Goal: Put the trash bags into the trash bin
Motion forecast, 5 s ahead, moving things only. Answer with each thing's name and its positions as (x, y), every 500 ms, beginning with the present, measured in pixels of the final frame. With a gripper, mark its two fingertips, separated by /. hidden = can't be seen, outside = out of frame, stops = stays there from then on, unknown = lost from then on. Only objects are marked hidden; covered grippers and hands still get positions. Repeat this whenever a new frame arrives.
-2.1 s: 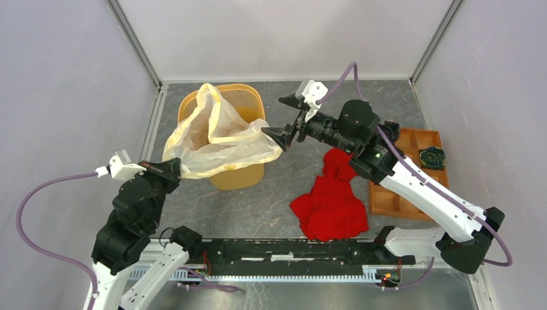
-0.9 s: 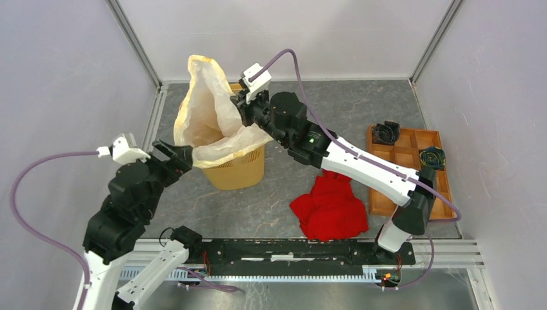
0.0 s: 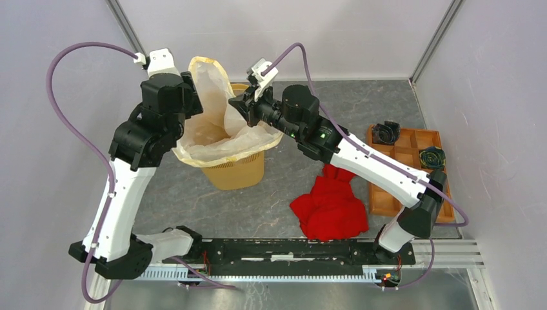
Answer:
translucent pale yellow trash bag: (222, 122) (224, 114) (221, 112) (220, 111) (220, 109) (220, 107) (222, 108) (224, 111) (229, 114) (240, 113) (247, 117)
yellow mesh trash bin: (225, 136) (225, 136) (225, 136) (225, 136) (225, 136) (225, 136) (225, 136) (225, 136) (230, 137) (240, 137) (247, 138)
robot's left gripper: (171, 100)/(192, 95) (175, 92)/(177, 91) (162, 101)/(174, 98) (163, 98)/(172, 95) (166, 97)/(171, 95) (162, 94)/(164, 93) (164, 93)/(165, 93) (174, 111)/(175, 110) (187, 126)/(189, 122) (198, 118)/(204, 108) (187, 130)/(201, 119)
robot's right gripper: (230, 99)/(230, 99) (235, 88)/(235, 88) (243, 85)/(243, 85) (241, 81)/(242, 81) (236, 77)/(244, 71) (239, 68)/(239, 68) (245, 72)/(245, 72) (250, 88)/(252, 87) (252, 93)/(255, 93) (261, 80)/(269, 80) (286, 80)/(305, 73)

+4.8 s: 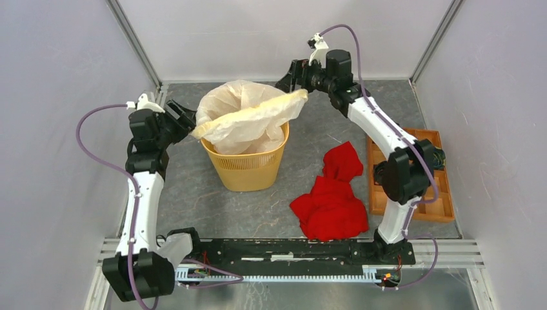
translucent pale yellow trash bag: (246, 116) (247, 119) (248, 122) (251, 124) (255, 125) (254, 126) (254, 126) (254, 127) (254, 129) (254, 131) (255, 134)
robot's left gripper: (187, 125)/(200, 114) (191, 136)/(205, 126) (196, 139)/(209, 131) (197, 140)/(210, 131) (195, 145)/(209, 135) (183, 146)/(200, 133) (189, 151)/(204, 143) (205, 157)/(208, 155) (209, 157)/(215, 153) (216, 157)/(216, 157) (217, 160)/(217, 160)
robot's right gripper: (277, 85)/(294, 80) (295, 73)/(316, 62) (290, 98)/(315, 97) (296, 114)/(308, 116) (302, 133)/(304, 133) (299, 142)/(313, 138) (298, 145)/(305, 142) (296, 150)/(298, 149) (290, 162)/(291, 161) (291, 160)/(292, 159) (299, 164)/(313, 153)

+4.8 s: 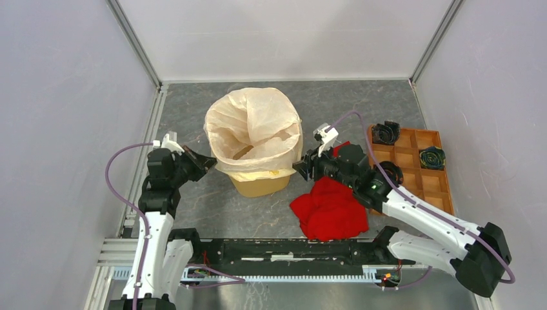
robot's left gripper: (216, 159)/(216, 159) (216, 161)/(216, 161) (218, 159)/(218, 159) (219, 157)/(219, 157) (220, 154)/(220, 154) (223, 163)/(223, 163) (219, 161)/(220, 160) (219, 162)/(220, 161) (219, 163)/(220, 161) (219, 162)/(220, 161) (204, 164)/(215, 155)
robot's right gripper: (293, 165)/(301, 158) (311, 133)/(326, 124) (301, 115)/(305, 113) (298, 117)/(298, 117) (296, 124)/(296, 124) (289, 135)/(291, 135) (310, 148)/(319, 145) (309, 161)/(322, 155) (314, 163)/(328, 155) (291, 166)/(298, 163) (288, 182)/(297, 176)

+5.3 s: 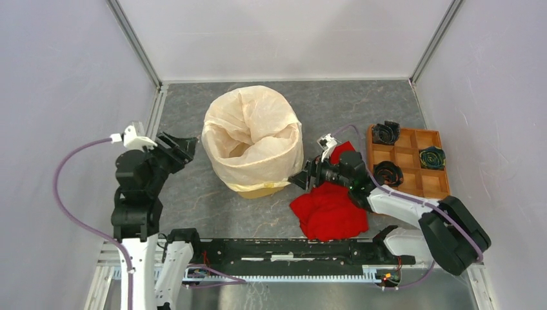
translucent pale yellow trash bag: (253, 139) (257, 139) (257, 138) (248, 130) (247, 130) (244, 131) (237, 127) (233, 120) (232, 118) (232, 121) (233, 122)
yellow mesh trash bin: (254, 144) (255, 144) (254, 143) (247, 136) (246, 136) (245, 136) (238, 133) (234, 128) stops
robot's left gripper: (184, 146)/(196, 138) (256, 124)/(263, 125) (259, 135)/(265, 135) (248, 126)/(257, 125) (242, 128)/(256, 127) (245, 146)/(255, 145) (246, 153)/(258, 152) (241, 145)/(258, 143) (236, 139)/(256, 137) (219, 137)/(234, 136) (212, 128)/(232, 126)
robot's right gripper: (289, 178)/(301, 171) (300, 171)/(314, 164) (299, 167)/(308, 163) (292, 169)/(297, 168) (304, 153)/(322, 146) (316, 160)/(337, 151) (318, 166)/(338, 157) (317, 170)/(337, 161) (309, 172)/(327, 163) (298, 171)/(314, 162) (275, 158)/(290, 148)

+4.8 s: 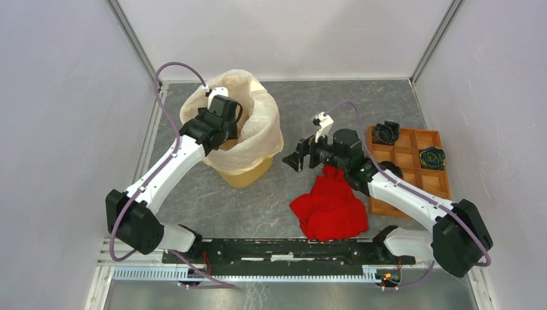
translucent pale yellow trash bag: (232, 122) (234, 122) (233, 123) (232, 123) (226, 112) (215, 87) (208, 66) stops
yellow mesh trash bin: (233, 130) (234, 130) (234, 130) (233, 130) (227, 121) (216, 98) (209, 76) stops
robot's left gripper: (210, 131)/(228, 130) (206, 106)/(230, 104) (186, 118)/(211, 120) (167, 126)/(193, 128) (135, 136)/(163, 133) (135, 139)/(164, 135) (140, 139)/(168, 136) (153, 133)/(180, 129) (177, 125)/(202, 121) (184, 111)/(209, 106) (151, 107)/(176, 99)
robot's right gripper: (283, 159)/(299, 149) (266, 160)/(283, 153) (279, 157)/(299, 149) (267, 194)/(285, 181) (230, 172)/(251, 163) (209, 129)/(230, 127) (207, 116)/(227, 113) (213, 124)/(233, 116) (269, 153)/(289, 140) (333, 133)/(363, 120) (381, 118)/(418, 110)

